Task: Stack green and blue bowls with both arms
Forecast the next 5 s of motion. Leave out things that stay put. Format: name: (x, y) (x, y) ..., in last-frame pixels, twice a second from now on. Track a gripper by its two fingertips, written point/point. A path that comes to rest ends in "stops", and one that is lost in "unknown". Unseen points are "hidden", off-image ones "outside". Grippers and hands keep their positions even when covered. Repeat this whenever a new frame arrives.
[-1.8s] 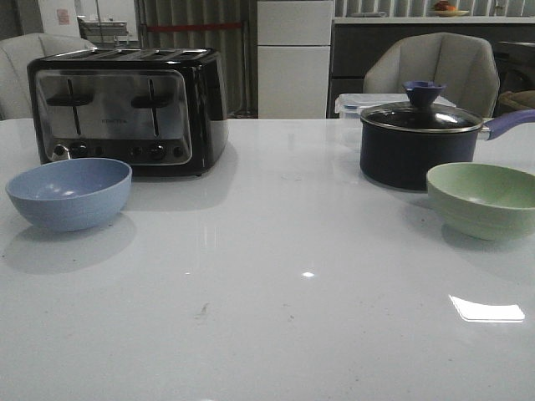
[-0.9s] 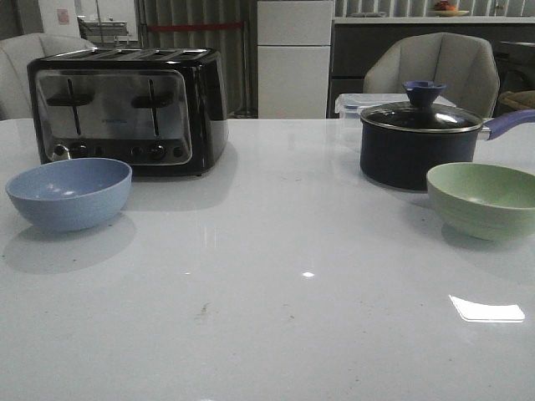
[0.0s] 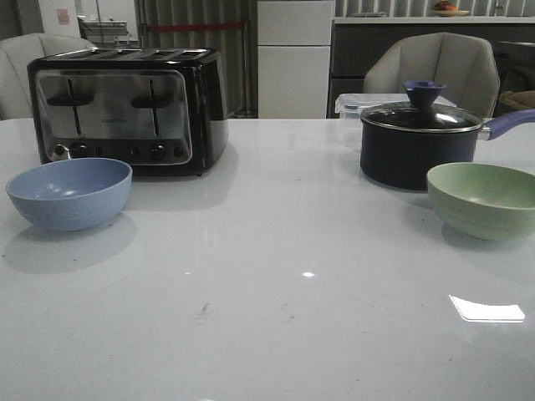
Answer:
green bowl: (489, 200) (489, 200) (489, 200) (489, 200) (489, 200) (489, 200) (489, 200) (481, 193) (432, 175) (308, 210) (268, 241)
robot's right gripper: outside outside outside outside outside outside (526, 206)/outside outside (478, 164)/(495, 164) (338, 197)/(353, 195) (307, 234)/(326, 232)

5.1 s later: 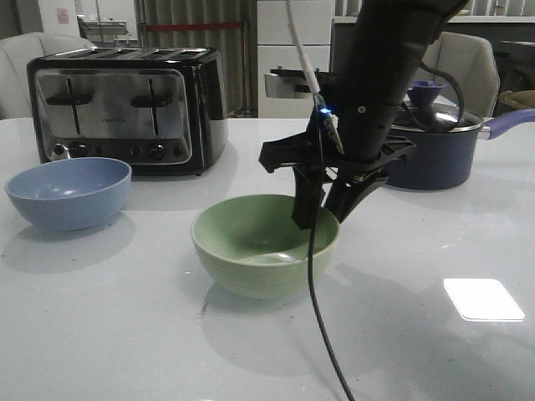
blue bowl: (69, 194) (69, 194) (69, 194) (69, 194) (69, 194) (69, 194) (69, 194) (69, 194) (70, 192) (104, 155) (166, 86)
robot's left gripper: outside outside outside outside outside outside outside outside/(43, 186) (20, 201)/(38, 199) (22, 161)/(34, 160) (117, 78)/(127, 77)
robot's right gripper: (300, 229)/(328, 225) (305, 109)/(337, 107) (470, 57)/(507, 52) outside outside stops

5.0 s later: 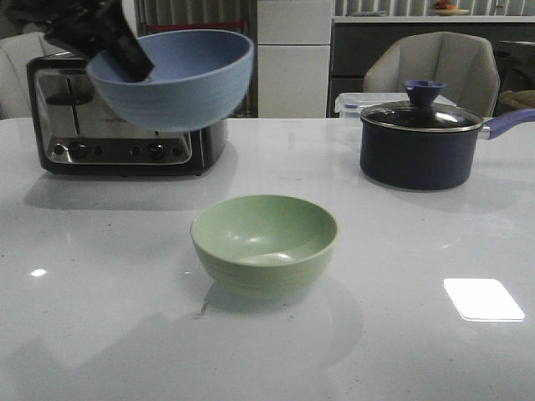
blue bowl: (171, 80) (234, 168) (261, 212) (262, 218) stops
robot's left gripper: (132, 81)/(142, 80) (216, 162)/(226, 163) (224, 201)/(235, 201) (214, 201)/(249, 201) (188, 73)/(226, 69) (57, 22)/(88, 21) outside outside outside outside outside

